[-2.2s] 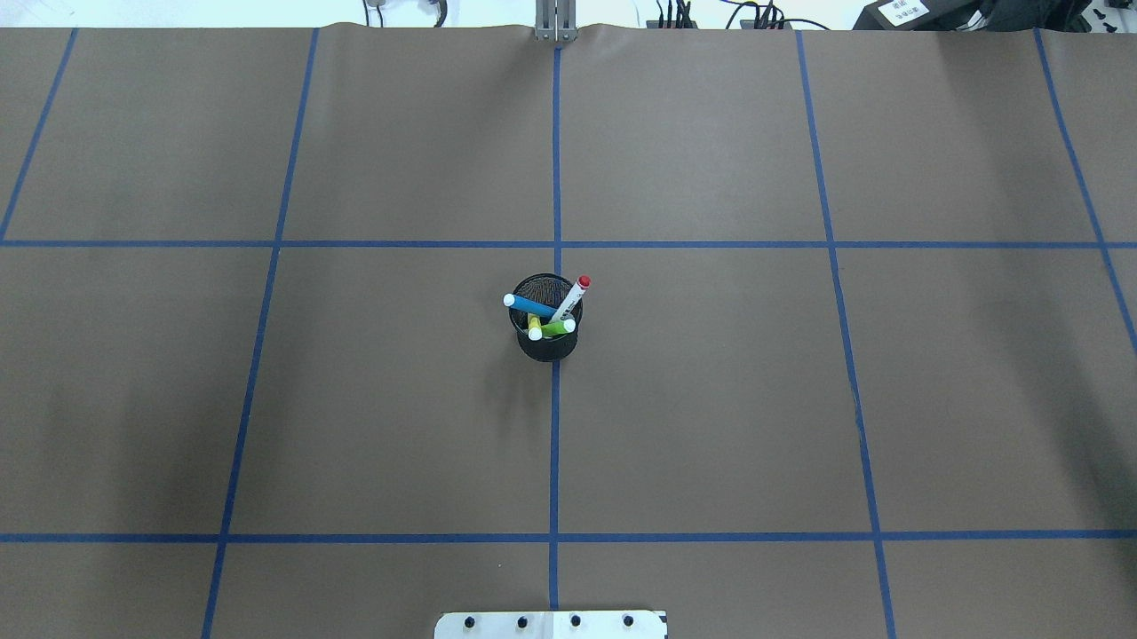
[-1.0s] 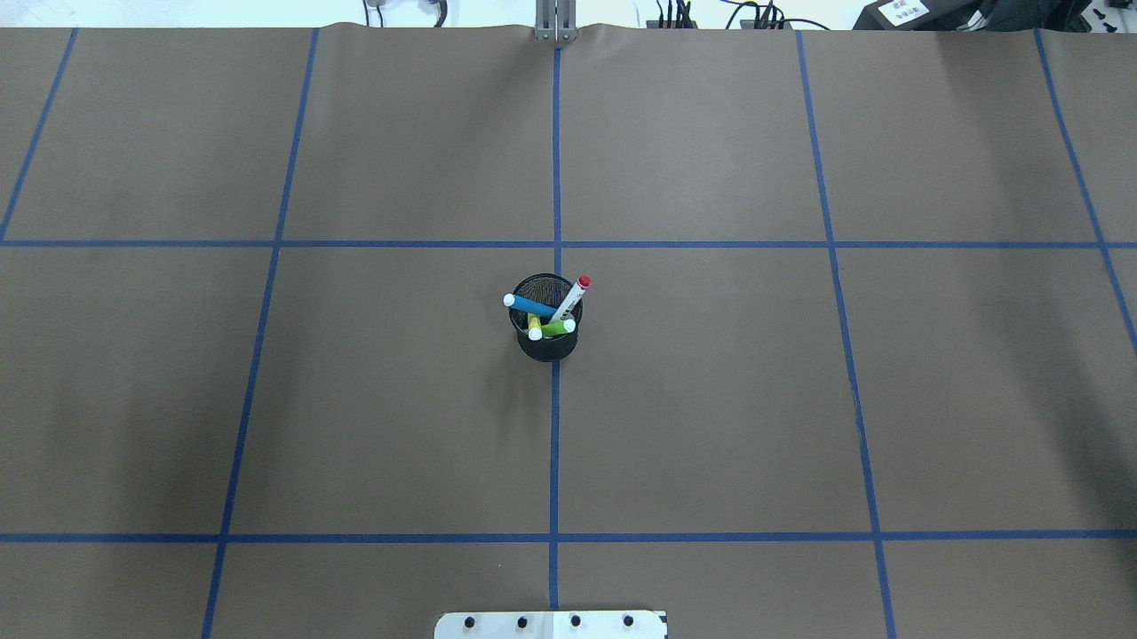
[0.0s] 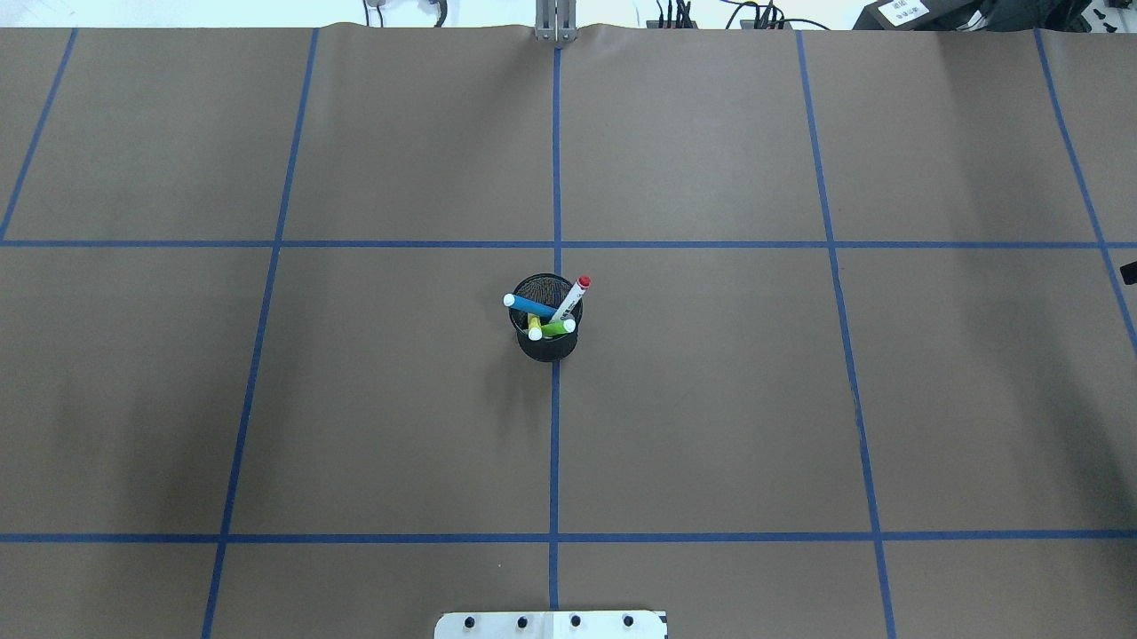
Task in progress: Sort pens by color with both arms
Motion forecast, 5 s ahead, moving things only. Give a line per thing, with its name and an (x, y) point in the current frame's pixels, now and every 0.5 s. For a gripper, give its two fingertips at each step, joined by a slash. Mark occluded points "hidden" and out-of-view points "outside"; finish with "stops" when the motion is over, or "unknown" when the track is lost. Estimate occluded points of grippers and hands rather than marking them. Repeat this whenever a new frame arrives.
robot's right gripper: (1125, 276)/outside (977, 251)/(1041, 256) (732, 245)/(801, 264) (565, 259)/(642, 277) (466, 262)/(534, 275) (478, 287)/(535, 289) (485, 299)/(533, 292) (489, 306)/(527, 294) (495, 309)/(532, 294) stops

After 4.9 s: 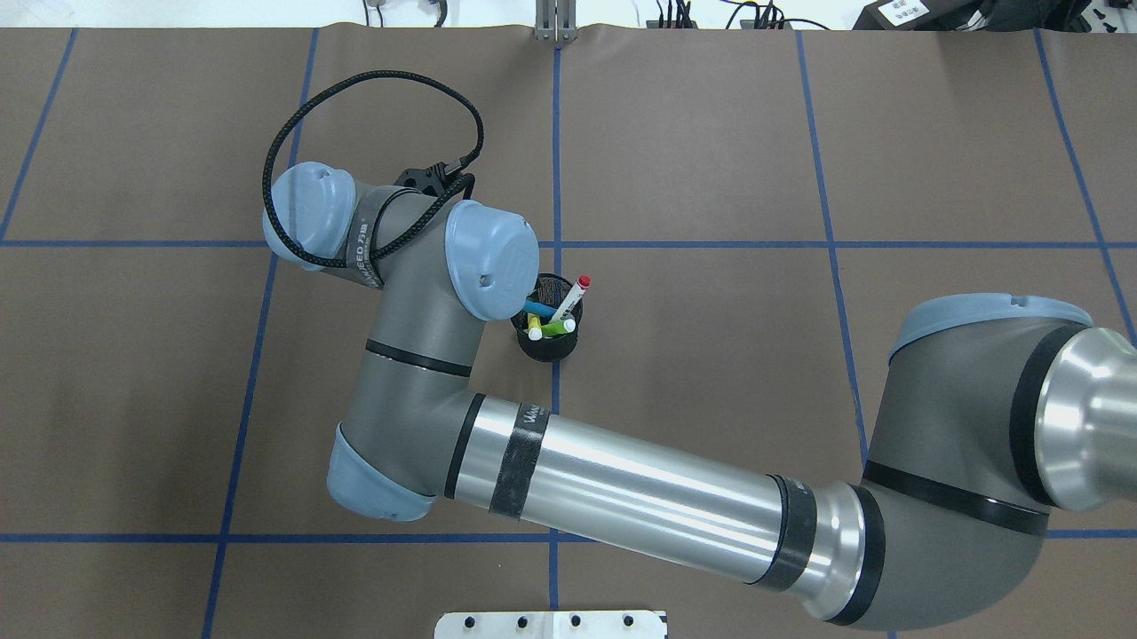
blue pen: (535, 309) (535, 308) (534, 303) (528, 275) (513, 193) hidden hidden hidden hidden (609, 156) (609, 156)
robot's left gripper: outside outside outside outside outside outside outside outside outside outside outside/(14, 208)
robot's right gripper: (502, 309)/(532, 296) (504, 306)/(528, 296) (510, 301)/(522, 296) (497, 254)/(511, 249) (496, 165)/(511, 160) (576, 81)/(591, 79) (641, 61)/(655, 60) (633, 76)/(646, 76) (628, 112)/(640, 112) (621, 124)/(662, 123) (624, 138)/(688, 137)

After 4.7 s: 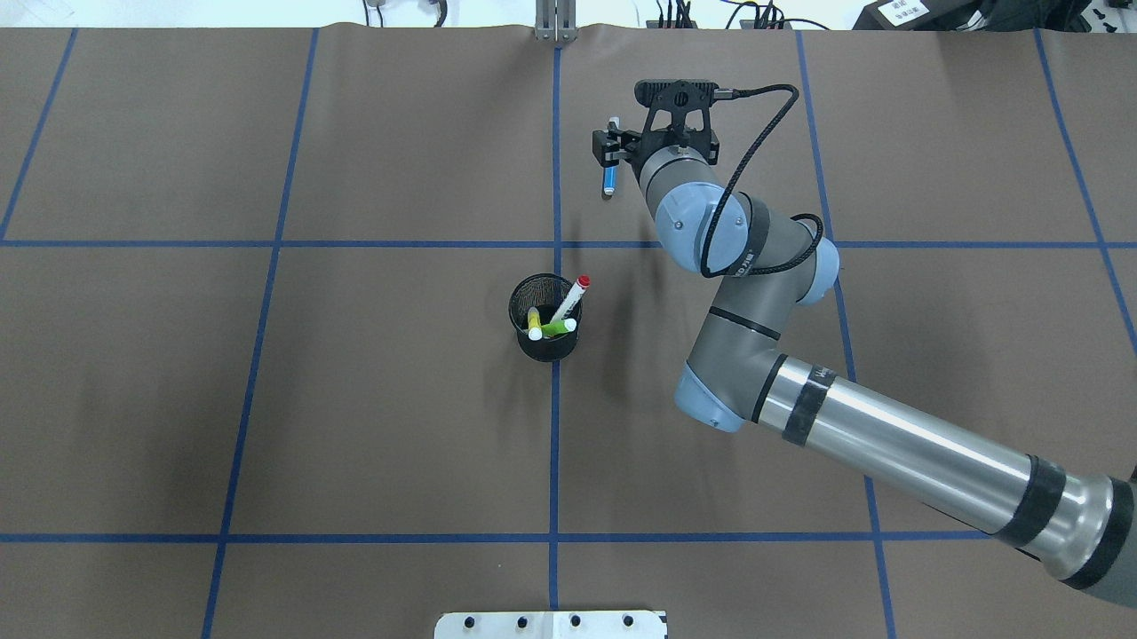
robot's left gripper: outside (66, 193)/(136, 179) (299, 197)/(376, 177) (487, 204)/(564, 190) (546, 223)/(613, 219) (548, 275)/(606, 275) (559, 285)/(594, 285) (561, 285)/(590, 285) (563, 284)/(584, 284) (580, 275)/(594, 275) (577, 203)/(593, 202)
robot's right gripper: (615, 129)/(676, 128) (670, 142)/(733, 142) (856, 150)/(918, 153) (954, 179)/(1014, 181) (963, 186)/(1022, 187) stops

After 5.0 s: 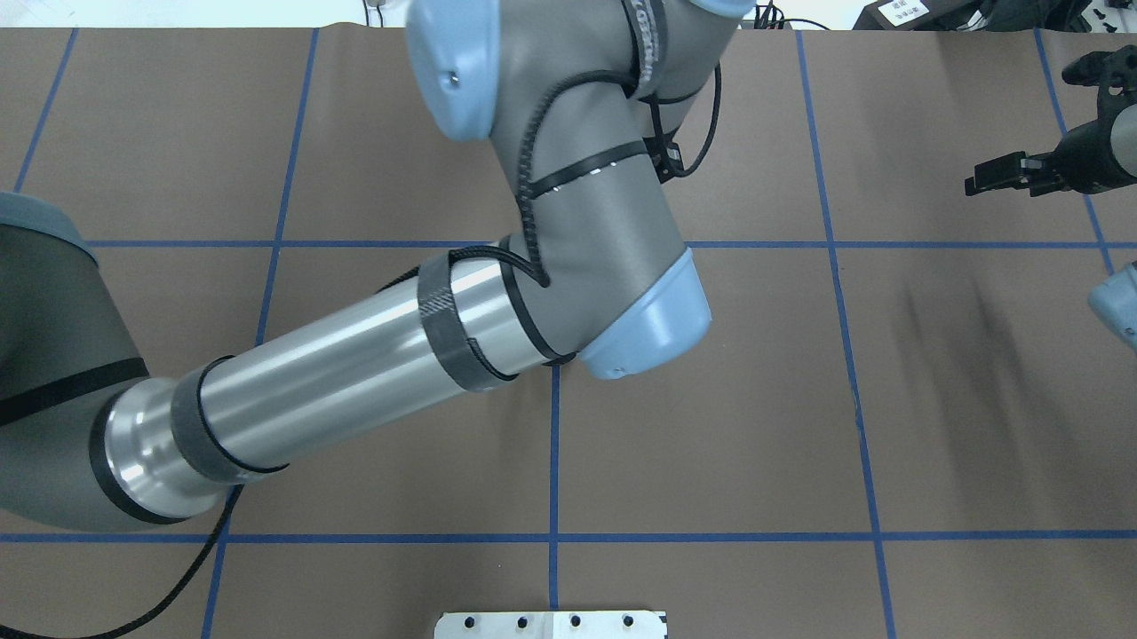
robot's left gripper: (575, 198)/(591, 197) (537, 115)/(552, 111) (534, 107)/(546, 102) (548, 112)/(559, 105) (553, 110)/(563, 104) (556, 117)/(571, 109) (563, 121)/(616, 99) (464, 113)/(525, 96) (325, 117)/(387, 104) (266, 121)/(326, 105) (242, 121)/(301, 103)
robot's right gripper: (968, 188)/(1029, 188) (965, 184)/(1025, 185) (952, 184)/(1011, 186) (949, 190)/(1008, 192) (949, 192)/(1007, 193) (948, 192)/(1006, 194) (939, 187)/(997, 190) (836, 170)/(893, 188) (697, 194)/(752, 227) (592, 257)/(651, 292) (565, 311)/(621, 336)

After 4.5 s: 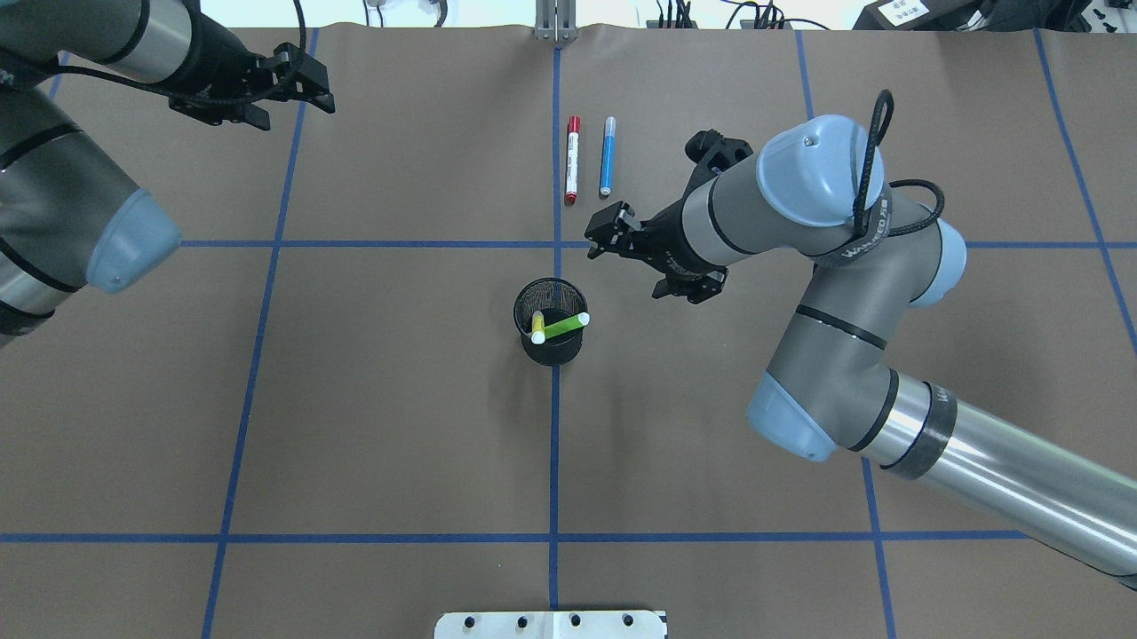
green pen: (561, 327) (561, 327) (561, 327) (561, 327) (561, 327) (561, 327) (560, 327) (559, 328) (556, 329) (554, 330) (562, 268)
robot's left gripper: (270, 121)/(330, 105) (242, 121)/(301, 103) stops
robot's right gripper: (597, 251)/(656, 287) (566, 308)/(623, 334) (561, 321)/(605, 338) (558, 303)/(600, 319) (558, 301)/(598, 317) (558, 301)/(595, 316) (557, 303)/(592, 317) (557, 308)/(587, 320) (562, 314)/(580, 321) (563, 313)/(575, 318) (572, 248)/(585, 254)

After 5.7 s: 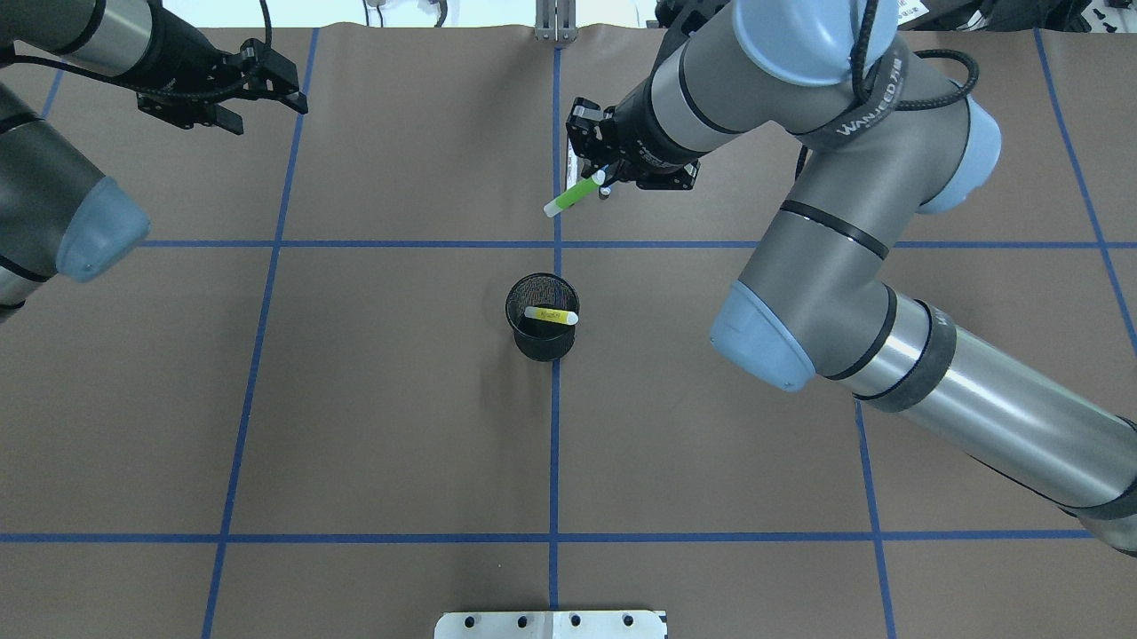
green pen: (576, 193) hidden hidden hidden hidden hidden hidden hidden (494, 153) (494, 153) hidden
robot's left gripper: (243, 125)/(303, 106) (245, 123)/(304, 104) (245, 122)/(305, 103) (244, 123)/(304, 104) (245, 124)/(304, 105) (245, 124)/(305, 105) (244, 125)/(304, 107) (247, 125)/(307, 106) (284, 146)/(345, 125) (417, 195)/(484, 172) (520, 278)/(587, 252)
robot's right gripper: (583, 139)/(596, 147) (536, 84)/(548, 92) (513, 84)/(525, 91) (522, 105)/(533, 111) (526, 111)/(536, 117) (517, 115)/(528, 121) (499, 113)/(525, 124) (499, 106)/(527, 117) (622, 104)/(657, 119) (753, 140)/(806, 160) (808, 174)/(865, 191)

